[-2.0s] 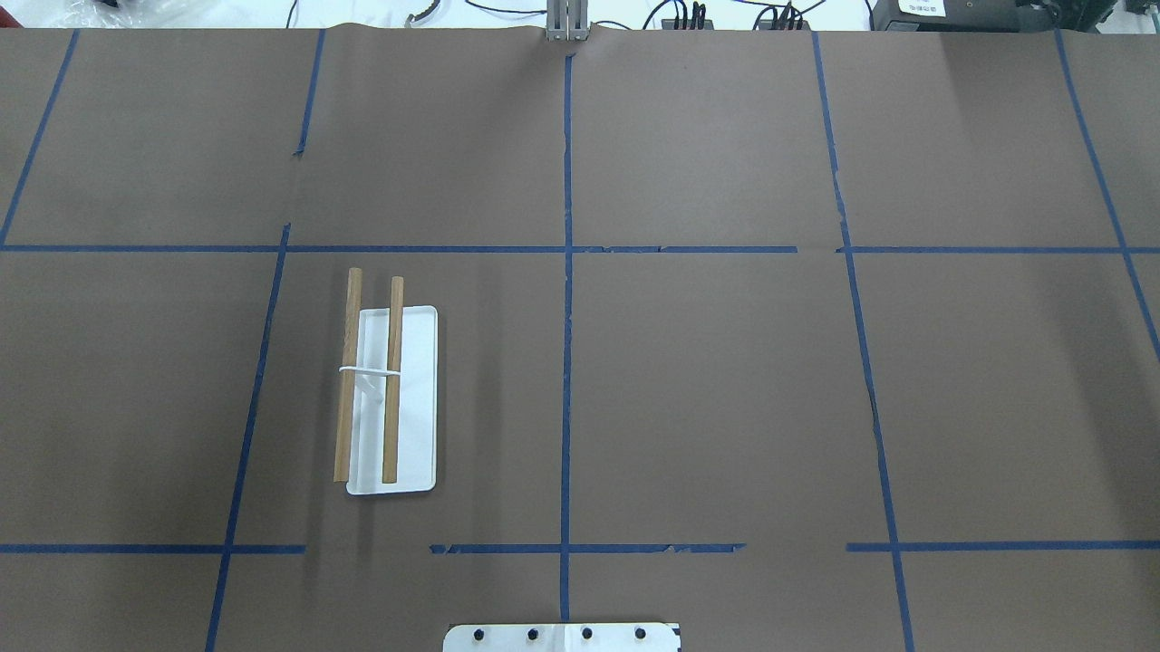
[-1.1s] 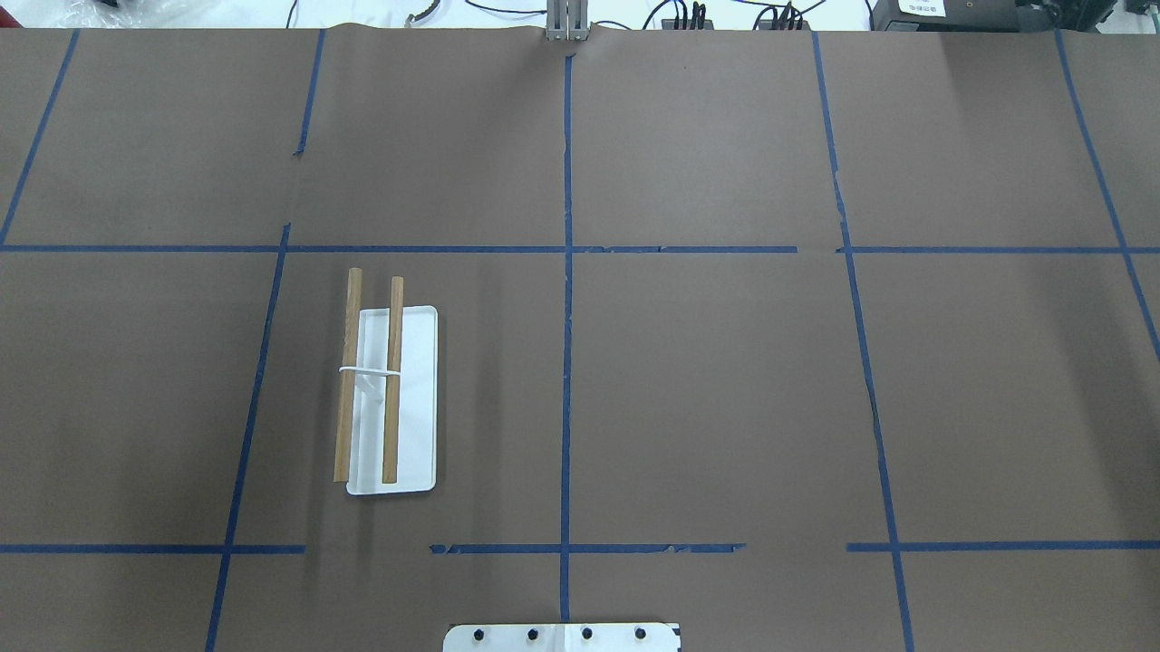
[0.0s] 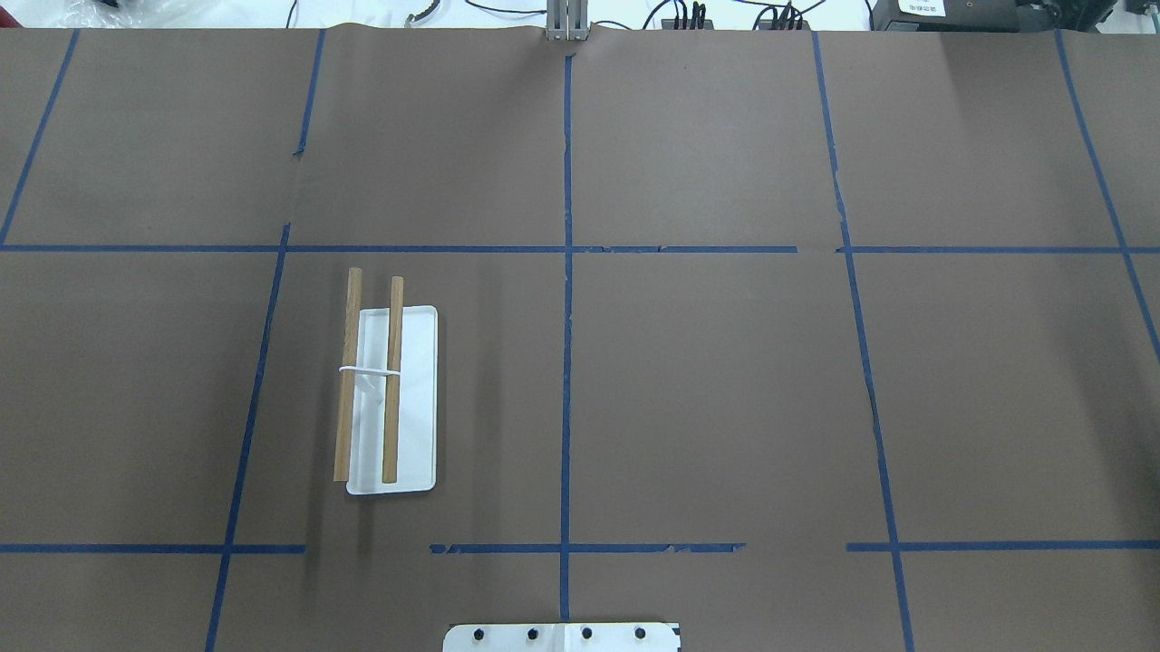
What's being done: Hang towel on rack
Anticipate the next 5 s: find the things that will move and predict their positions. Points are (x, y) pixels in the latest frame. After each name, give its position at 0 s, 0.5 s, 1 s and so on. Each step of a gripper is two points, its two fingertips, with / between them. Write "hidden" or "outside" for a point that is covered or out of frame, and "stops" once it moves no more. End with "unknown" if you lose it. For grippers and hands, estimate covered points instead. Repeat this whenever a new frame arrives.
purple towel: hidden hidden hidden hidden hidden hidden hidden (1140, 306) (1091, 290) (765, 224) (598, 272)
robot's left gripper: outside outside outside outside outside outside outside outside/(1, 110) (159, 128)/(229, 110) (389, 190)/(433, 150) (464, 190)/(501, 142)
robot's right gripper: outside outside outside outside outside outside outside outside (1068, 217)/(1071, 215) (798, 189)/(801, 188) (626, 226)/(629, 224)

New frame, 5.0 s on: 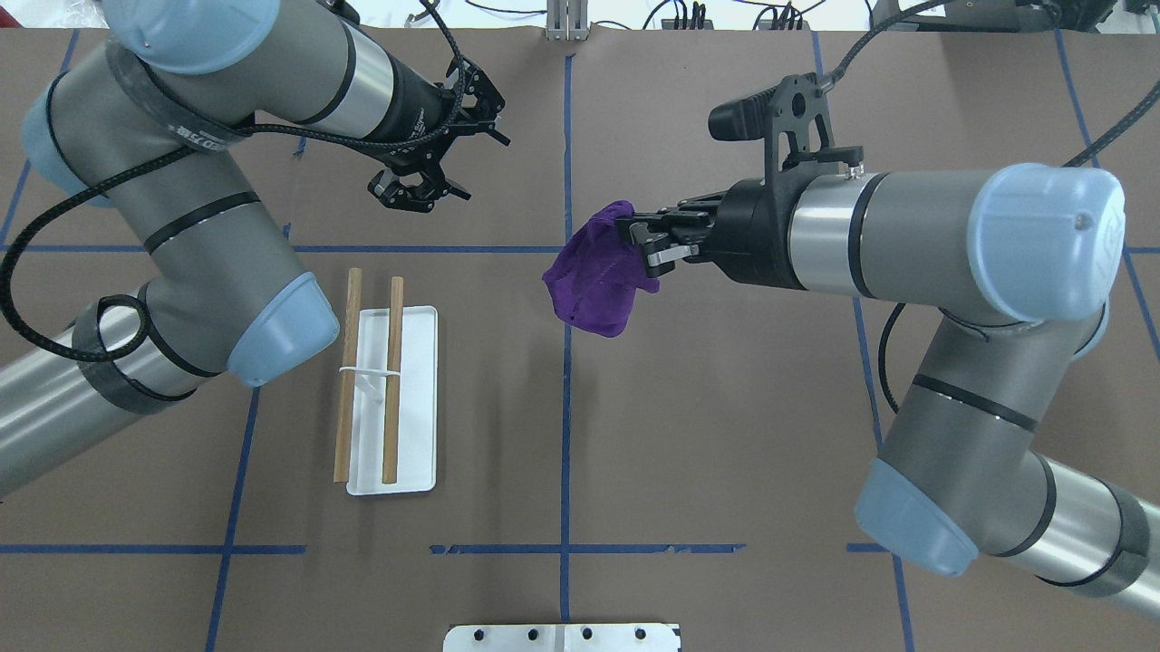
purple towel: (598, 272) (591, 267) (580, 263) (580, 263) (580, 263) (558, 298) (493, 315) (428, 333) (408, 337) (395, 339) (390, 340)
robot's left gripper: (464, 190)/(501, 142) (498, 219)/(529, 167) (517, 246)/(548, 195) (533, 246)/(549, 217) (541, 232)/(541, 231) (528, 235)/(529, 234) (435, 262)/(436, 261) (311, 308)/(312, 308) (247, 331)/(248, 331) (219, 333)/(257, 326) (96, 282)/(165, 290)
robot's right gripper: (626, 226)/(629, 224) (595, 228)/(598, 227) (582, 222)/(586, 221) (580, 222)/(583, 221) (580, 225)/(583, 223) (585, 261)/(624, 243) (672, 272)/(745, 242) (832, 268)/(898, 226) (965, 262)/(1026, 218) (1041, 274)/(1107, 235) outside

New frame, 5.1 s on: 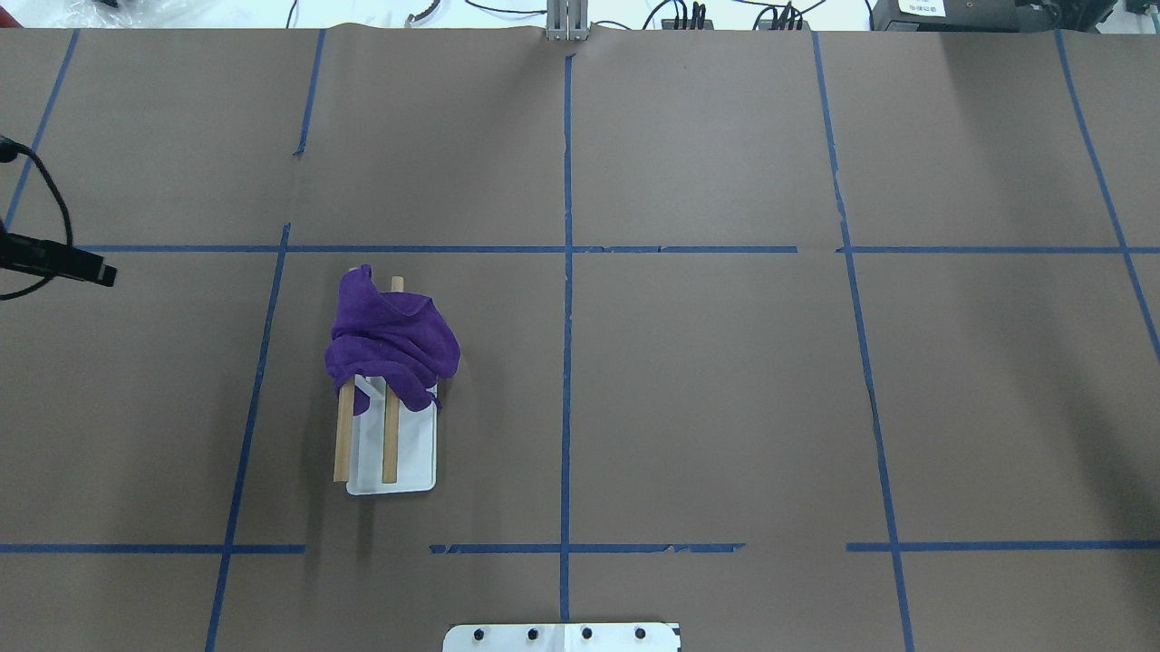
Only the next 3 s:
robot's left gripper: (42, 268)/(110, 279) outside outside stops

